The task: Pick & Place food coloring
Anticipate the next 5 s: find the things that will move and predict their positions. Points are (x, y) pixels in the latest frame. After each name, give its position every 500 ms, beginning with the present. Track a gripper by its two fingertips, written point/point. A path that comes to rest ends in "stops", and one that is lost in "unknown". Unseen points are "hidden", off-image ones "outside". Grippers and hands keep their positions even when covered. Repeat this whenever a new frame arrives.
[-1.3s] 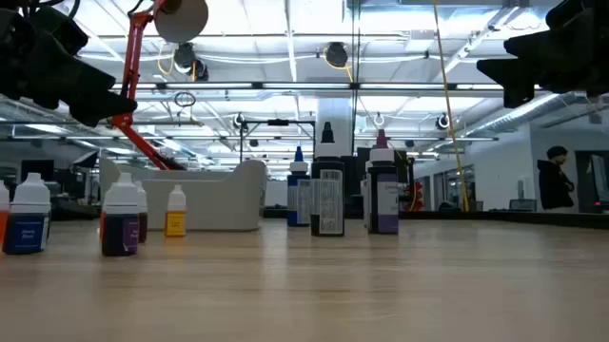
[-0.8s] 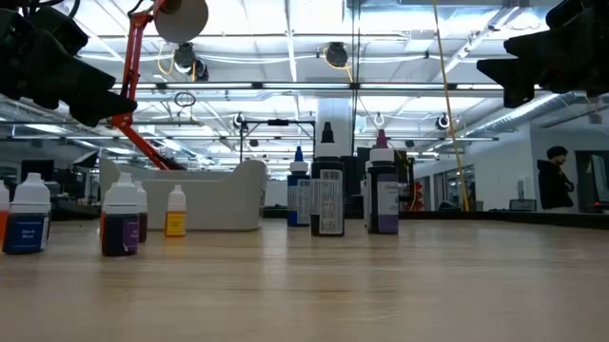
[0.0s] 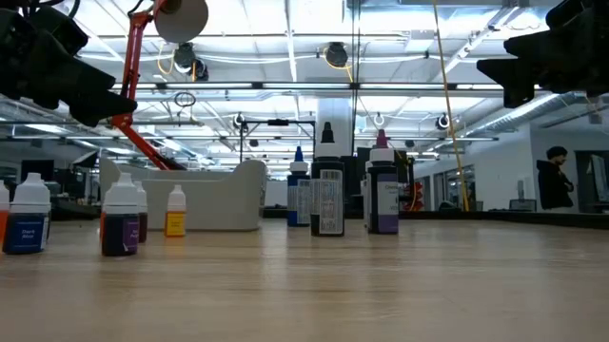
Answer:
robot's left gripper: (140, 104)/(118, 82) (140, 104)/(118, 82) (140, 104)/(118, 82) (140, 104)/(118, 83) (140, 104)/(118, 82) (140, 104)/(119, 83) (149, 78)/(134, 66) (150, 90)/(132, 68) (182, 96)/(164, 78) (181, 163)/(155, 160) (193, 174)/(175, 178)

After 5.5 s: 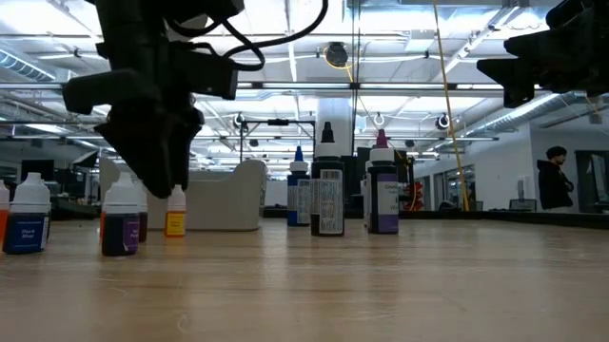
yellow food coloring bottle: (175, 212) (175, 212) (175, 212) (175, 212) (175, 212) (183, 210) (187, 210) (194, 207) (184, 169) (179, 114) hidden
robot's left gripper: (184, 192)/(166, 198) (186, 202)/(168, 209) (189, 203)/(173, 209) (188, 204)/(172, 209) (183, 205)/(174, 208) (180, 206)/(176, 207) (178, 206)/(174, 207) (186, 204)/(182, 204) (175, 160)/(169, 159) (168, 114)/(165, 114) (133, 183)/(132, 182)

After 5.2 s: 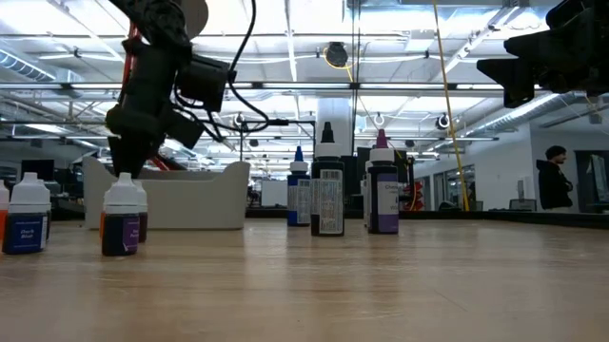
robot's left gripper: (121, 193)/(119, 193) (121, 194)/(120, 195) (116, 194)/(116, 194) (134, 144)/(133, 145) (193, 40)/(183, 31) (146, 139)/(115, 136) (125, 188)/(91, 199) (122, 196)/(87, 209) (123, 199)/(95, 209) (117, 201)/(99, 208) (97, 216)/(78, 224)

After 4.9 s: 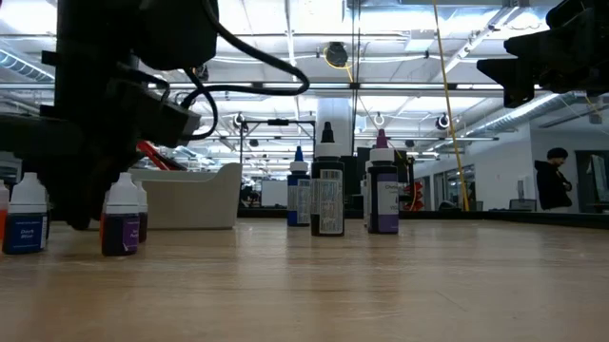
orange food coloring bottle: (112, 214) (112, 214) (112, 214) hidden hidden hidden hidden (155, 127) (198, 35) hidden hidden
robot's left gripper: (94, 218)/(75, 226) (101, 214)/(82, 222) (103, 215)/(84, 223) (118, 200)/(99, 206) (120, 199)/(101, 205) (120, 199)/(101, 205) (113, 202)/(105, 204) (146, 116)/(139, 116) (187, 40)/(187, 37) (184, 132)/(183, 131) (203, 186)/(202, 186)

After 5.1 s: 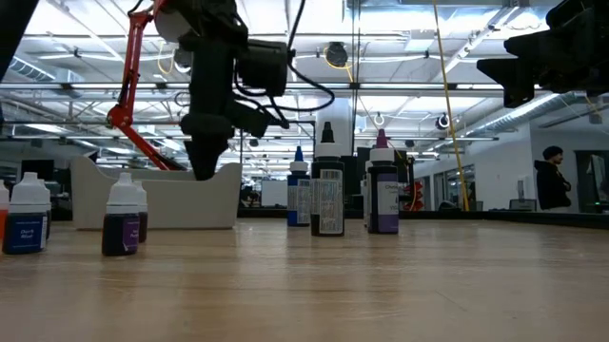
robot's left gripper: (202, 192)/(201, 193) (200, 200)/(199, 201) (204, 200)/(203, 201) (209, 200)/(208, 202) (209, 200)/(209, 202) (200, 207)/(200, 208) (204, 206)/(204, 208) (201, 197)/(200, 200) (207, 135)/(208, 132) (148, 148)/(126, 144) (141, 185)/(108, 187)

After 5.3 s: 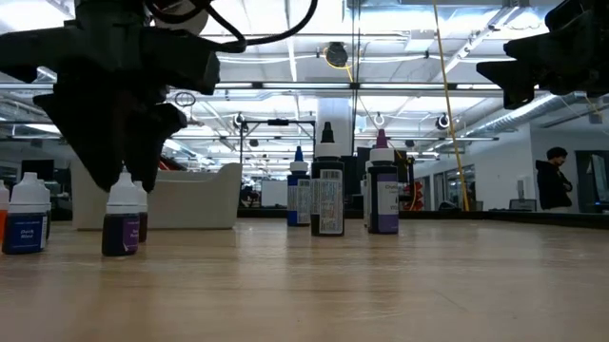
dark red food coloring bottle: (136, 213) (136, 213) (136, 213) (136, 213) (136, 213) (144, 189) (175, 102) (167, 136) hidden hidden hidden
robot's left gripper: (146, 193)/(112, 191) (152, 204)/(117, 204) (148, 210)/(115, 211) (149, 209)/(124, 210) (145, 210)/(129, 210) (141, 207)/(130, 208) (189, 86)/(186, 84) (171, 157)/(171, 156) (157, 195)/(158, 195) (160, 200)/(162, 200) (159, 199)/(162, 197)

